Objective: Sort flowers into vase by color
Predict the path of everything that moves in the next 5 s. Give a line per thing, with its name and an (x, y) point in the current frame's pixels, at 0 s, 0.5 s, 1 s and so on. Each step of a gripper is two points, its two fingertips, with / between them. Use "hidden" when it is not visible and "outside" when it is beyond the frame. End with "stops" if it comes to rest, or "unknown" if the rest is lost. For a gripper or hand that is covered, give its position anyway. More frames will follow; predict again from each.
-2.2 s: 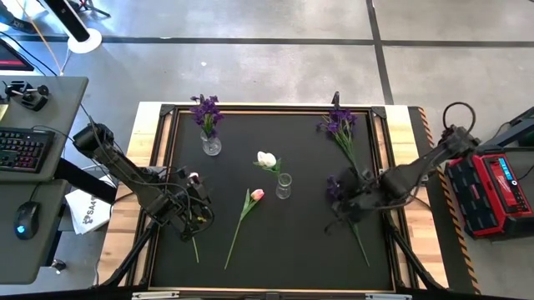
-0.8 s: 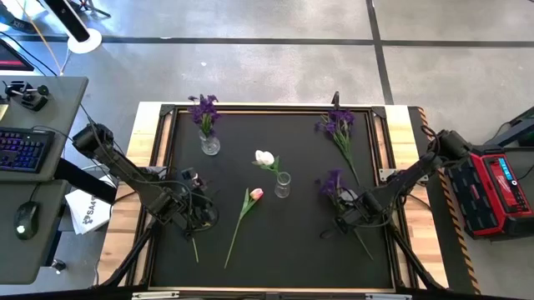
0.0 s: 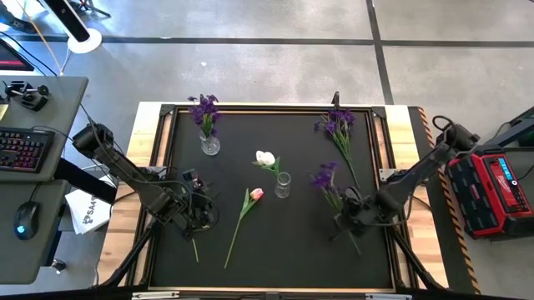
purple flower bunch: (335, 202) (320, 202) (306, 215) (297, 214) (290, 204) (283, 199) (281, 206) (279, 213) (237, 173) (189, 124) (175, 111)
left gripper: (212, 183)/(220, 194) (222, 188)/(227, 200) (236, 193)/(237, 207) (255, 190)/(253, 210) (269, 187)/(267, 209) (280, 188)/(279, 208) (279, 197)/(277, 209) (277, 205)/(276, 209) (237, 178)/(237, 182) (199, 140)/(202, 142) (187, 122)/(191, 124)
right gripper: (340, 213)/(344, 211) (321, 213)/(323, 210) (304, 218)/(304, 214) (292, 215)/(292, 211) (284, 209)/(284, 205) (278, 206)/(278, 202) (279, 212)/(278, 199) (279, 217)/(279, 196) (284, 224)/(284, 201) stops

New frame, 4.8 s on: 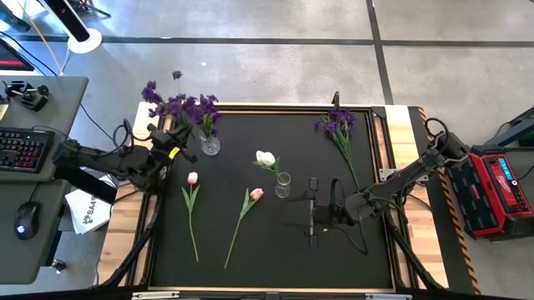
purple flower bunch: (177, 115) (174, 108) (180, 109) (186, 116) (185, 122) stops
left gripper: (188, 127)/(191, 130) (188, 118)/(192, 121) (194, 120)/(197, 122) (199, 126)/(202, 128) (199, 127)/(202, 130) (199, 127)/(201, 131) (199, 127)/(201, 130) (200, 125)/(202, 128) (200, 127)/(204, 131) (194, 127)/(196, 131) (193, 124)/(195, 128)

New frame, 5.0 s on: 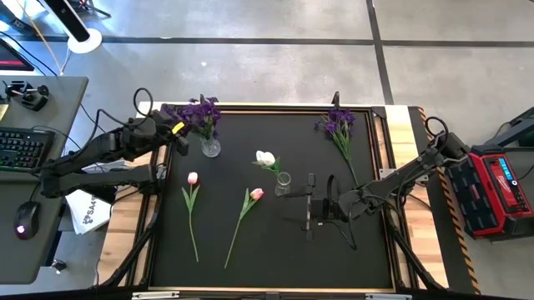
pink tulip: (192, 212) (192, 212) (192, 212) (192, 212) (192, 212) (192, 212) (192, 212) (192, 212) (191, 212) (195, 211) (210, 209)
left gripper: (193, 124)/(195, 128) (195, 122)/(199, 129) (197, 120)/(202, 130) (196, 117)/(204, 133) (180, 115)/(186, 129) (174, 132)/(181, 140) (179, 171)/(191, 176) (184, 210)/(202, 212) (187, 215)/(197, 216) (192, 216)/(197, 217) (205, 212)/(209, 214)
right gripper: (280, 218)/(281, 196) (280, 218)/(281, 196) (280, 218)/(281, 196) (280, 218)/(281, 196) (280, 218)/(281, 196) (283, 221)/(282, 199) (288, 229)/(286, 208) (294, 236)/(289, 217) (303, 243)/(297, 224) (309, 247)/(302, 229) (309, 246)/(302, 228)

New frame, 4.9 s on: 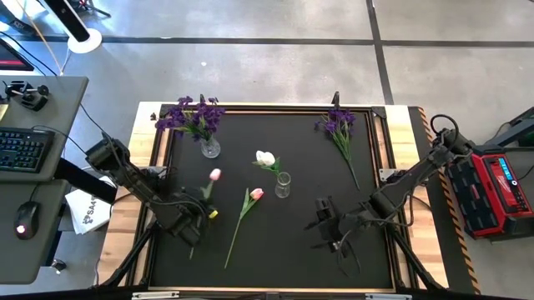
pink tulip: (204, 209) (234, 210) (249, 232) (259, 227) (269, 221) (276, 217) (286, 209) (301, 183) (293, 175) (279, 171) (280, 168)
left gripper: (199, 213)/(203, 215) (233, 206)/(235, 209) (249, 229)/(249, 232) (258, 222)/(258, 226) (266, 215)/(267, 219) (272, 207)/(273, 216) (255, 201)/(261, 221) (236, 207)/(244, 222) stops
right gripper: (310, 247)/(304, 229) (304, 242)/(297, 223) (287, 228)/(284, 209) (283, 223)/(281, 209) (280, 218)/(278, 210) (277, 214)/(276, 210) (290, 207)/(290, 203) (307, 184)/(307, 180) (297, 174)/(297, 170) (281, 169)/(281, 165) (281, 169)/(283, 159)

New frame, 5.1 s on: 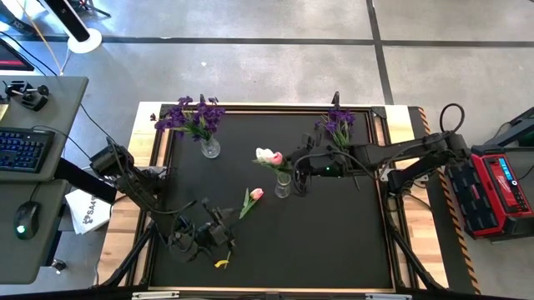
purple flower bunch: (340, 141) (340, 141) (340, 141) (340, 141) (340, 141) (340, 141) (340, 141) (335, 140) (326, 134) (314, 122) (331, 158)
left gripper: (233, 209)/(240, 222) (233, 209)/(240, 222) (233, 209)/(240, 222) (233, 206)/(239, 222) (237, 206)/(237, 222) (246, 193)/(249, 207) (246, 193)/(249, 207) (249, 197)/(248, 212) (248, 201)/(247, 216) (245, 211)/(244, 226) (247, 209)/(246, 230)
right gripper: (281, 170)/(283, 157) (291, 164)/(294, 148) (310, 175)/(311, 161) (328, 180)/(334, 167) (324, 178)/(330, 167) (336, 162)/(349, 152) (339, 158)/(351, 152) (339, 155)/(343, 152) (331, 149)/(333, 146) (321, 149)/(322, 146) (328, 176)/(329, 172)

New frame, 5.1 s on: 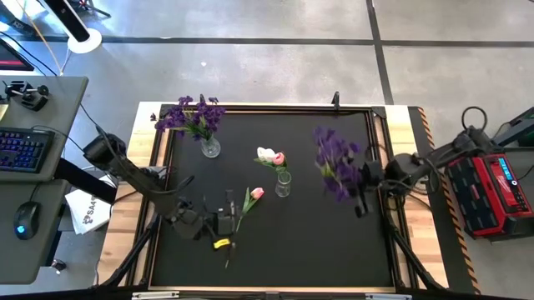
purple flower bunch: (335, 165) (320, 194) (309, 202) (292, 218) (283, 223) (281, 218) (240, 171) (201, 127) (199, 116) (202, 111) (198, 115)
left gripper: (247, 208)/(247, 231) (278, 205)/(275, 229) (291, 198)/(288, 218) (288, 209)/(284, 225) (282, 216)/(281, 220) (273, 214)/(273, 218) (234, 181)/(237, 184) (204, 144)/(208, 147) (202, 133)/(205, 136) stops
right gripper: (330, 181)/(330, 177) (314, 204)/(313, 200) (301, 210)/(300, 206) (287, 217)/(287, 212) (285, 220)/(284, 211) (288, 226)/(284, 207) (306, 225)/(302, 207) (310, 225)/(306, 206) stops

